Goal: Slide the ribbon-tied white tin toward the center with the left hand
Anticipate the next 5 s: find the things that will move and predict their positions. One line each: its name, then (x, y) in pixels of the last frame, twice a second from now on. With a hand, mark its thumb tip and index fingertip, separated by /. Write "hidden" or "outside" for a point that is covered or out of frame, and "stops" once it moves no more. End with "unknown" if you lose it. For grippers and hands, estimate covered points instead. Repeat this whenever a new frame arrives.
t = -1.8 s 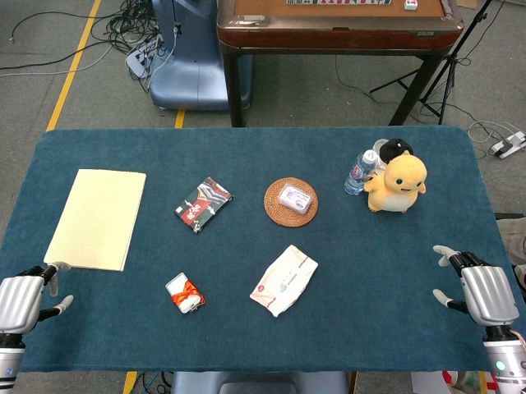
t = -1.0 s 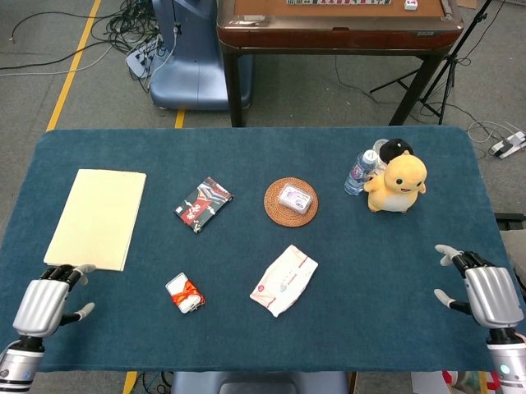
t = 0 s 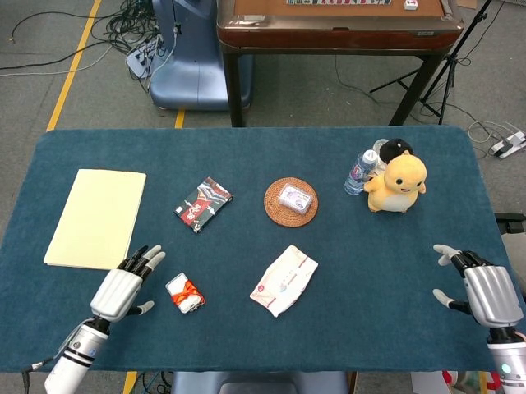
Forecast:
white tin with orange ribbon: (185, 293) (185, 293) (185, 293) (187, 292) (192, 287) (200, 282) (207, 280) (215, 275) (223, 271) (229, 267) (229, 265)
left robot hand: (153, 303)/(164, 254) (169, 305)/(182, 256) (179, 307)/(193, 258) (183, 305)/(197, 255) (187, 300)/(200, 250) (194, 293)/(207, 242) (201, 286)/(215, 236) (205, 278)/(223, 228) (210, 270)/(230, 220) (215, 263)/(239, 213) (216, 257)/(240, 207)
right robot hand: (434, 291)/(434, 247) (437, 291)/(439, 246) (440, 291)/(441, 246) (441, 290)/(442, 245) (441, 290)/(442, 245) (442, 290)/(444, 245) (444, 290)/(446, 245) (447, 289)/(450, 244) (449, 289)/(453, 244) (451, 288)/(456, 243) (453, 288)/(458, 243)

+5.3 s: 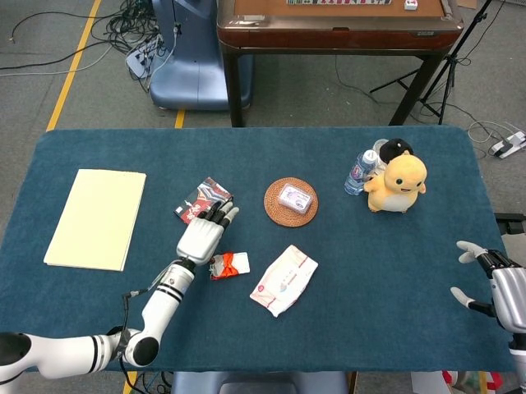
white tin with orange ribbon: (229, 265) (229, 265) (229, 265) (229, 262) (228, 253) (226, 249) (225, 250) (226, 249) (231, 247) (238, 244) (241, 241)
left robot hand: (215, 260)/(238, 209) (227, 280)/(246, 230) (228, 282)/(247, 233) (227, 276)/(244, 227) (229, 268)/(244, 219) (222, 264)/(239, 216) (211, 266)/(228, 218) (207, 263)/(223, 215) (214, 260)/(230, 213) (223, 258)/(238, 211) (221, 259)/(236, 212)
right robot hand: (452, 289)/(457, 244) (455, 289)/(462, 243) (459, 288)/(466, 243) (460, 288)/(468, 243) (461, 288)/(468, 243) (461, 288)/(468, 243) (460, 289)/(468, 243) (460, 289)/(468, 243) (460, 289)/(469, 243) (462, 289)/(471, 243) (464, 288)/(473, 242)

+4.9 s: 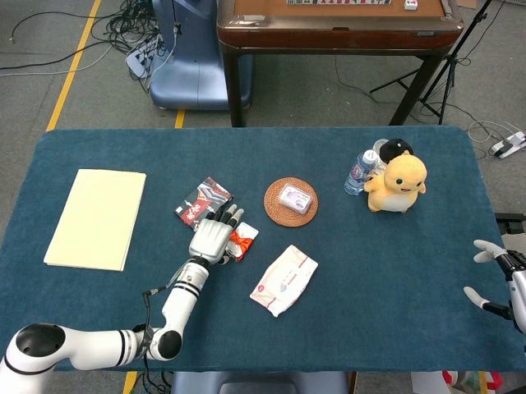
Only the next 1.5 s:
left robot hand: (228, 257)/(242, 210) (197, 269)/(210, 219) (132, 282)/(136, 227) (79, 305)/(77, 254)
right robot hand: (464, 288)/(474, 242) (460, 288)/(469, 242) (452, 287)/(457, 243) (450, 286)/(453, 247)

